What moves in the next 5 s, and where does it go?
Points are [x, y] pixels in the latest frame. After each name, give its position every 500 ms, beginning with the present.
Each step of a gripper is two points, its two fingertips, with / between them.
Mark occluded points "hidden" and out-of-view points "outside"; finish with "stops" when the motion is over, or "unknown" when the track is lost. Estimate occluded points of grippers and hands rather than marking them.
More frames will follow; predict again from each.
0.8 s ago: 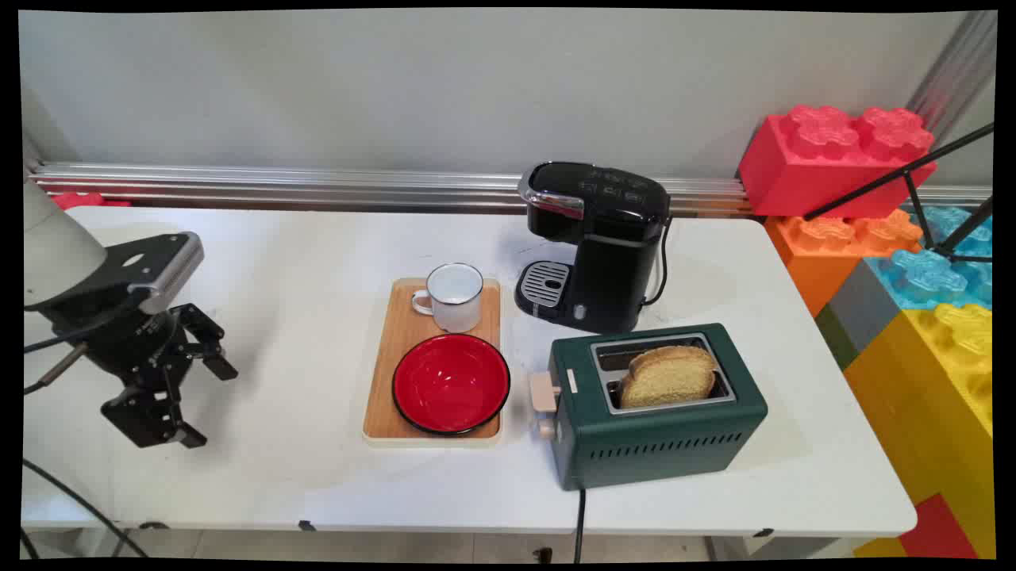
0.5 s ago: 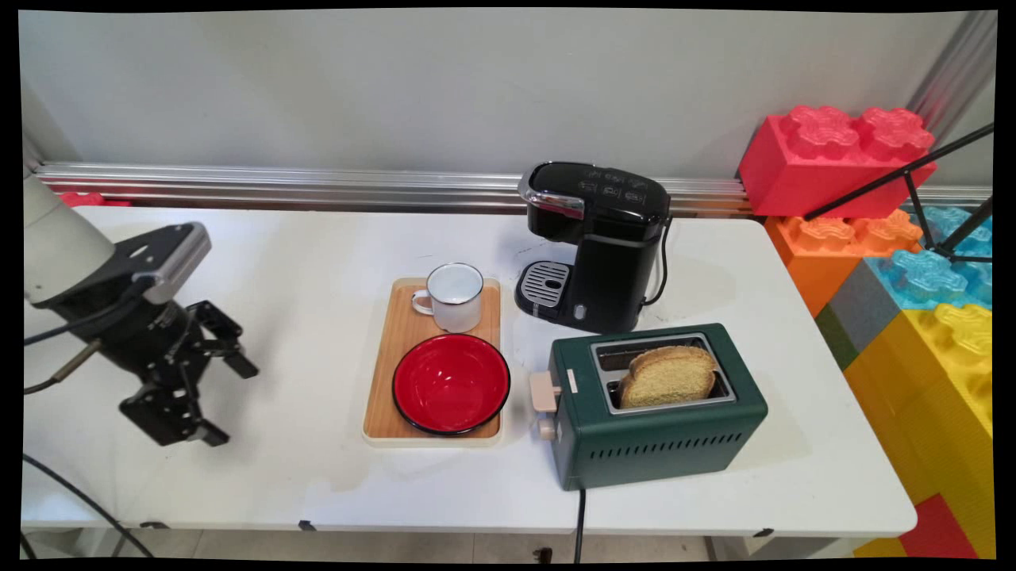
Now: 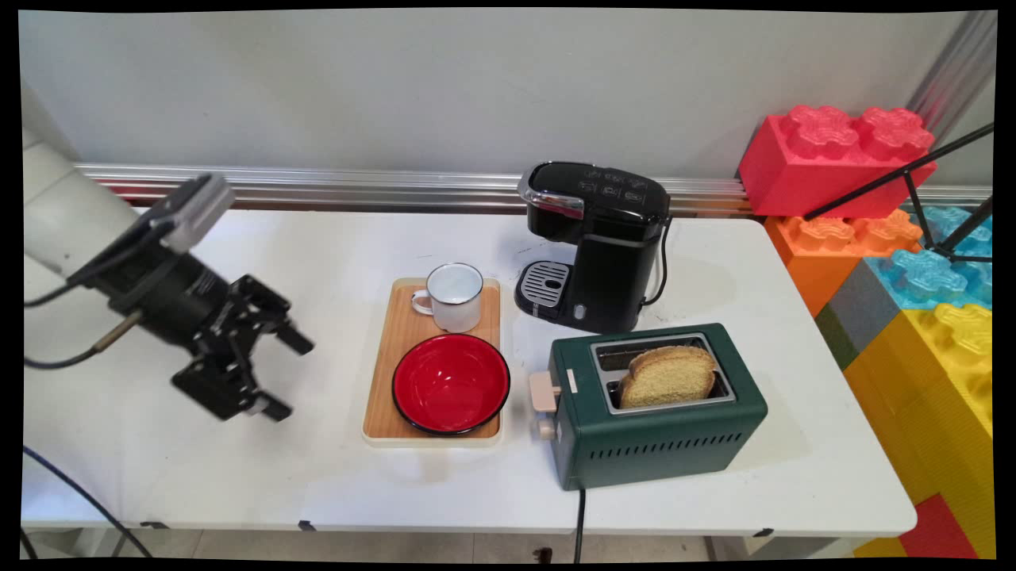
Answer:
black robot gripper: [308, 349]/[286, 414] [354, 315]/[338, 375] [372, 321]/[361, 358] [389, 330]/[383, 343] [436, 336]/[431, 344] [484, 345]/[479, 353] [505, 361]/[500, 369] [519, 370]/[514, 378] [531, 377]/[526, 385] [537, 384]/[532, 393] [538, 390]/[534, 400]

